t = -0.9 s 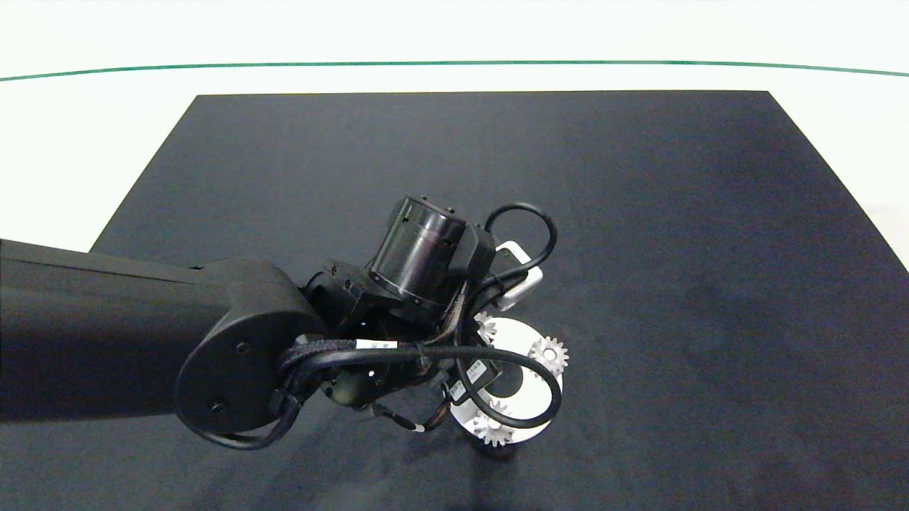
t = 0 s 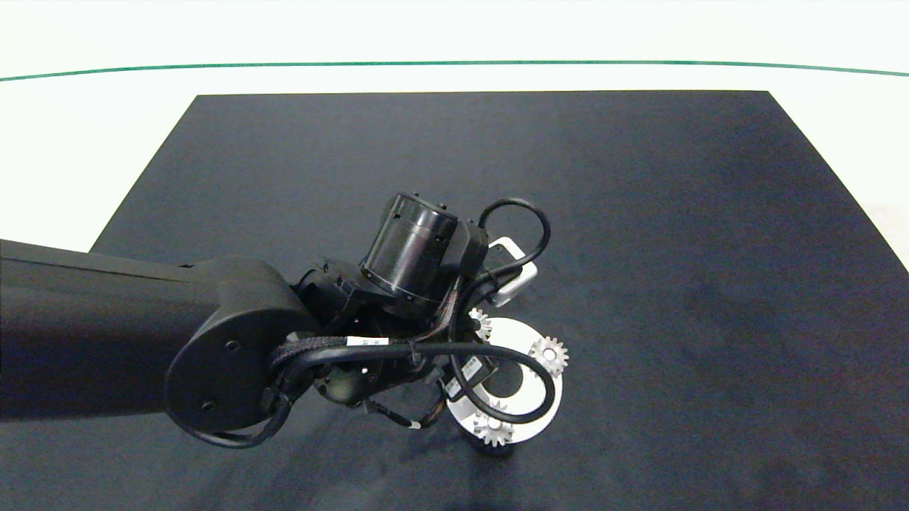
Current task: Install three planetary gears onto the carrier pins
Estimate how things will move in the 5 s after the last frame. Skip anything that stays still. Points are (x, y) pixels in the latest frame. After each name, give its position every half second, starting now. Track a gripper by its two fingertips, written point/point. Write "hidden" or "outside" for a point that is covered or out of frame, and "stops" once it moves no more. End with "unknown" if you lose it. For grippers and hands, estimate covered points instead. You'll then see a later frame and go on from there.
robot's left gripper: (474, 328)/(477, 332) (463, 329)/(467, 333) (467, 327)/(470, 331) (468, 330)/(471, 334) (464, 337)/(467, 342) (467, 339)/(470, 343) (467, 340)/(470, 344) (469, 337)/(472, 341) (445, 307)/(496, 379) (441, 306)/(493, 379) (332, 234)/(398, 291)

